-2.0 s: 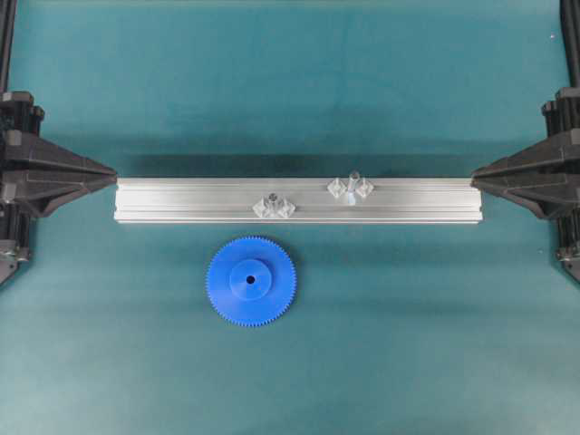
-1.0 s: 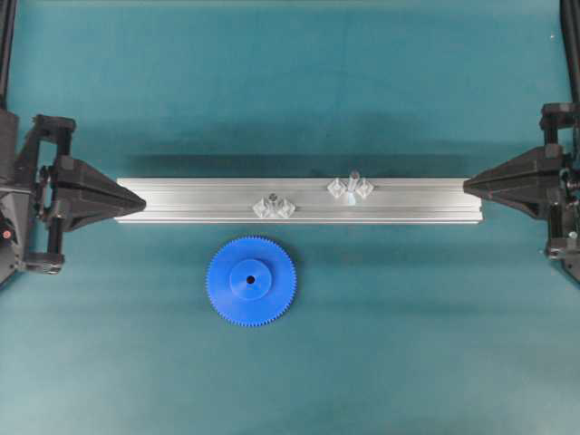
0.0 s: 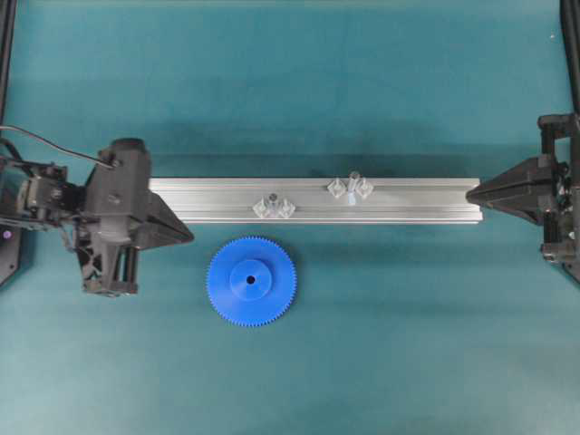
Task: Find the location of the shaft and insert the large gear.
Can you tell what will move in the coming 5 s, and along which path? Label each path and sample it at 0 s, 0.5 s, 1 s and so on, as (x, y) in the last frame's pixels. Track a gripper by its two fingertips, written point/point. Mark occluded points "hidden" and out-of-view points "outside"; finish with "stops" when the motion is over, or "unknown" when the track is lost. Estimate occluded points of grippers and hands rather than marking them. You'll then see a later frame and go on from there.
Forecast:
left gripper: (193, 235)/(193, 240) (207, 247)/(207, 253) (231, 259)/(229, 267) (246, 262)/(242, 279) (251, 258)/(244, 287) (252, 256)/(244, 291) (254, 256)/(244, 294) (256, 258)/(246, 297) (256, 260)/(246, 299) stops

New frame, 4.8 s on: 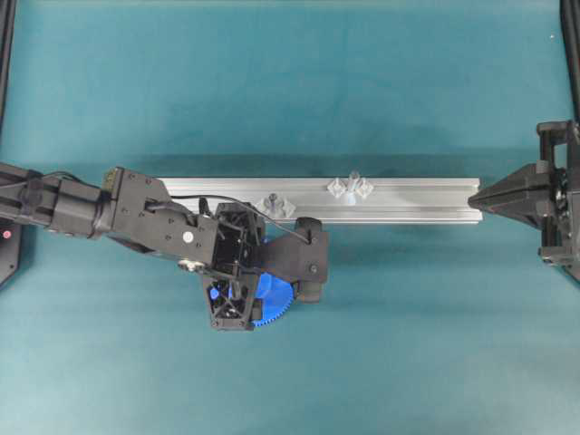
large blue gear: (251, 281) (251, 281) (250, 281) (256, 273) (277, 246) (299, 222) (327, 194) (351, 184) (357, 181) (356, 176) (356, 175)
left gripper: (256, 263)/(246, 298) (255, 266)/(246, 296) (254, 266)/(246, 296) (259, 258)/(253, 289) (279, 230)/(274, 261) (300, 207)/(297, 238) (328, 178)/(326, 209) (350, 168)/(350, 199) (356, 166)/(357, 196) (355, 161)/(356, 192) (355, 159)/(356, 190)

